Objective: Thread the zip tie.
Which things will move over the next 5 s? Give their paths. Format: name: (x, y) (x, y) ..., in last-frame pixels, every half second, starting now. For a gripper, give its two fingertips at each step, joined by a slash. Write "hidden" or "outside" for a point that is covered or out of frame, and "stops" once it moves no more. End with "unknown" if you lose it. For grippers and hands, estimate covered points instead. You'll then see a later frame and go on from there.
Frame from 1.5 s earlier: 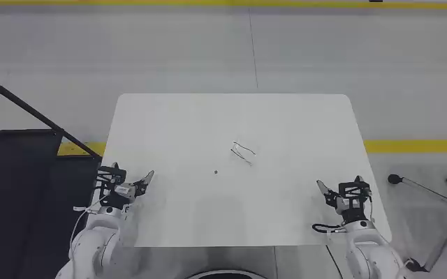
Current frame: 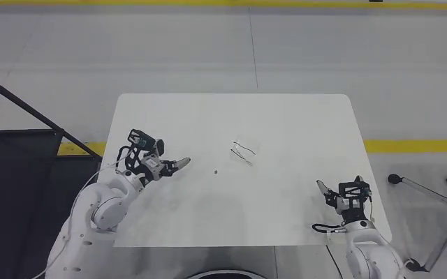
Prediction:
robot's left gripper: (160, 142)/(191, 161) (165, 136)/(195, 155) (187, 135)/(210, 141) (206, 135)/(226, 134) (208, 138)/(227, 133) (219, 139)/(235, 134) (223, 142)/(238, 137) (229, 141)/(239, 137) (231, 142)/(240, 139) stops

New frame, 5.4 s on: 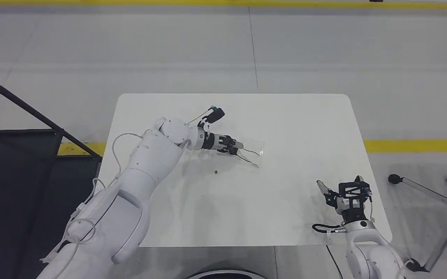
black zip tie: (249, 151) (250, 151) (251, 151) (248, 149) (248, 145) (254, 134) (258, 137) (259, 139) (259, 139) (262, 141) (267, 145)
robot's left gripper: (236, 148)/(245, 145) (237, 147)/(246, 145) (241, 146)/(242, 146) (241, 144)/(241, 144) (240, 139)/(240, 139) (245, 127)/(245, 126) (250, 133)/(250, 133) (250, 133)/(250, 133) (250, 133)/(250, 133) (254, 136)/(254, 136) (258, 140)/(258, 140)
robot's right gripper: (316, 182)/(360, 178) (316, 182)/(360, 178) (316, 182)/(360, 178) (316, 182)/(360, 178) (316, 182)/(360, 178) (308, 175)/(349, 170) (301, 158)/(331, 159) (301, 158)/(331, 159) (301, 158)/(331, 159) (300, 158)/(329, 161) (290, 159)/(299, 167)

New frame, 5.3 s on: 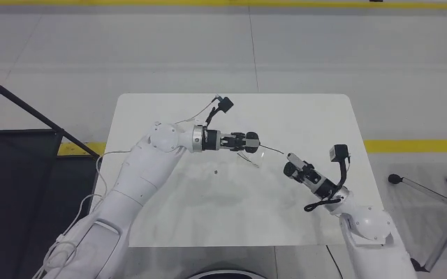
black zip tie: (272, 149) (275, 154) (275, 156) (275, 157) (278, 150) (286, 138) (289, 133) (289, 132) (288, 132) (288, 132) (285, 130)
robot's left gripper: (261, 143)/(261, 143) (265, 148)/(265, 148) (265, 150)/(265, 150) (265, 150)/(265, 150) (262, 143)/(262, 143) (255, 128)/(264, 132) (255, 129)/(264, 132) (263, 125)/(271, 129) (280, 133)/(286, 132) (291, 131)/(291, 131) (293, 132)/(293, 132)
robot's right gripper: (290, 154)/(287, 164) (283, 152)/(278, 160) (279, 152)/(275, 158) (277, 154)/(276, 156) (280, 152)/(280, 152) (296, 139)/(296, 139) stops

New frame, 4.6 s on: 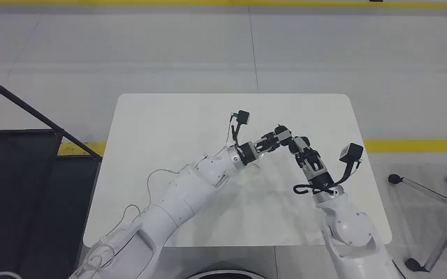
black zip tie: (288, 133) (284, 130) (273, 127) (230, 127) (206, 124) (196, 126) (193, 128) stops
robot's left gripper: (291, 131)/(291, 131) (293, 132)/(293, 132) (274, 120)/(274, 120) (214, 120)/(215, 120) (207, 117)/(207, 117) (191, 123)/(191, 123) stops
robot's right gripper: (296, 136)/(296, 136) (297, 137)/(297, 137) (303, 131)/(301, 144) (288, 135)/(291, 145) (253, 144)/(273, 145) (213, 154)/(248, 142) (214, 153)/(251, 142) (219, 154)/(255, 145) (231, 152)/(245, 148) (231, 152)/(244, 149) (235, 150)/(236, 150)

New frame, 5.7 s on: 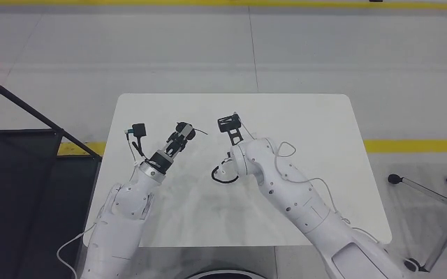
black zip tie: (193, 128) (193, 128) (193, 128) (204, 133) (224, 146) (224, 146) (232, 154) (239, 157) (242, 158) stops
robot's left gripper: (191, 124)/(191, 124) (191, 124)/(191, 124) (191, 124)/(191, 124) (202, 128)/(202, 128) (225, 142)/(225, 142) (225, 142)/(225, 142) (233, 150)/(233, 150) (243, 152)/(243, 152) (246, 154)/(246, 154) stops
robot's right gripper: (236, 151)/(236, 150) (234, 153)/(239, 151) (236, 150)/(237, 150) (244, 130)/(245, 130) (250, 130)/(251, 130) (253, 130)/(254, 130) (257, 123)/(257, 122) (255, 133)/(255, 132) (254, 131)/(254, 131) (247, 138)/(247, 138) (245, 134)/(246, 134)

